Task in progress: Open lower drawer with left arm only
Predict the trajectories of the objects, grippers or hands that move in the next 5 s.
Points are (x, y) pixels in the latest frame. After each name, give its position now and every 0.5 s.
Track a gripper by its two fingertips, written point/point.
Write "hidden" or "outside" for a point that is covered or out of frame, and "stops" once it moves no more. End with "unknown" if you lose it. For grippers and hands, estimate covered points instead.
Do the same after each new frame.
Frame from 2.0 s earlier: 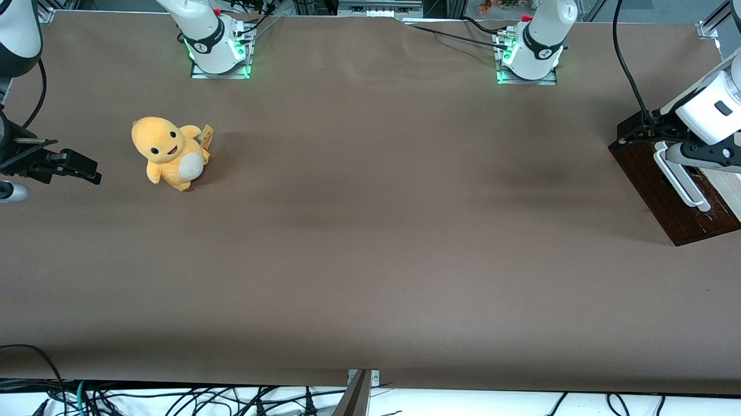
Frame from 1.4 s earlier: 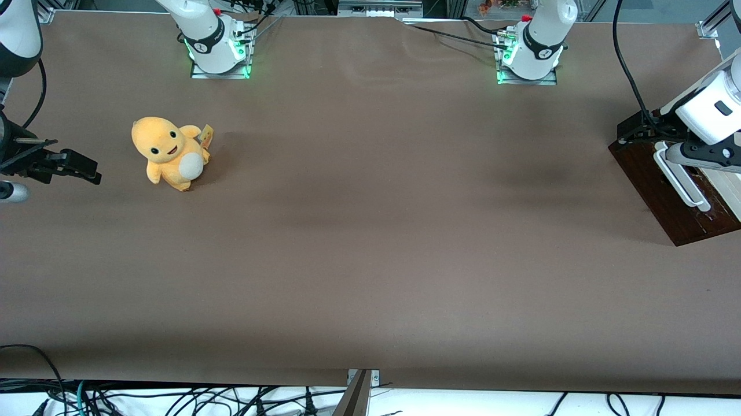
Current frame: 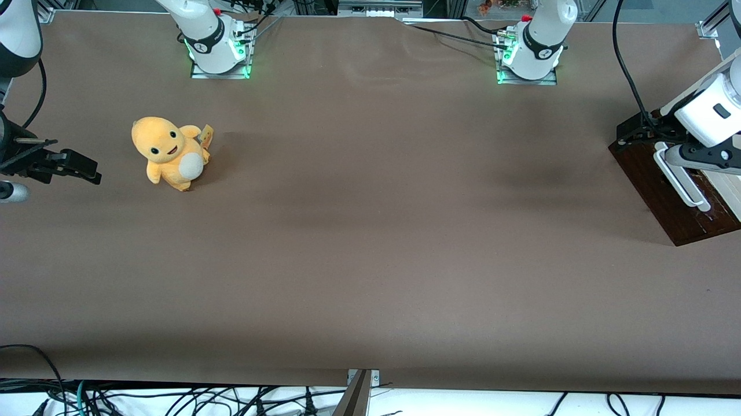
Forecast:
gripper: (616, 148)/(663, 155) (604, 163)/(647, 160) (606, 169)/(650, 164) (608, 171)/(654, 169) (619, 174)/(665, 177) (620, 179)/(663, 186) (622, 184)/(663, 192) (627, 190)/(665, 199) (637, 193)/(674, 197) (648, 193)/(684, 195) (656, 193)/(691, 193)

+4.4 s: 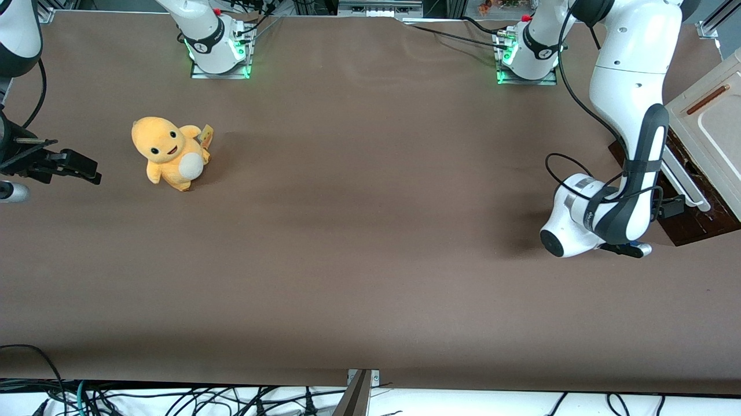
wooden lower drawer with white handle: (702, 174) (702, 174) (702, 174) (702, 174) (702, 174) (702, 174) (701, 175) (697, 176) (690, 179) (683, 180) (679, 181)
gripper: (646, 194)/(683, 197) (650, 192)/(685, 193) (664, 191)/(699, 190) (666, 191)/(698, 190) (678, 189)/(693, 189) (681, 189)/(690, 189) (681, 190)/(689, 189) (674, 193)/(683, 192) (667, 196)/(676, 195) (657, 198)/(665, 198) (653, 200)/(661, 199)

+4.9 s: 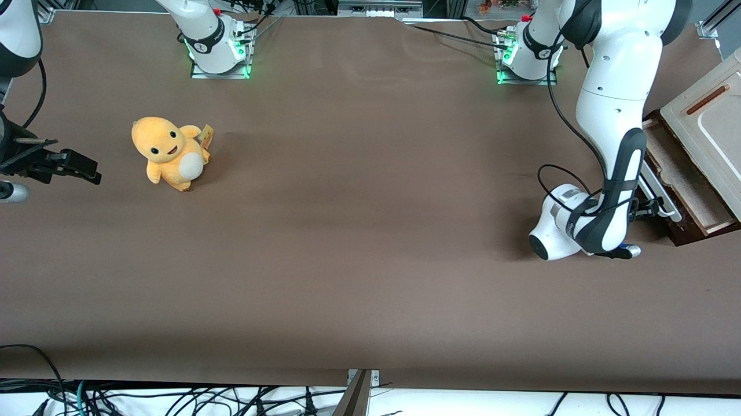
gripper: (653, 199)/(661, 199) (650, 200)/(659, 200) (648, 201)/(656, 201) (643, 200)/(651, 199) (622, 204)/(642, 202) (590, 215)/(625, 206) (578, 223)/(614, 208) (600, 224)/(638, 212) (620, 202)/(660, 195) (629, 160)/(674, 165) (630, 159)/(676, 164)

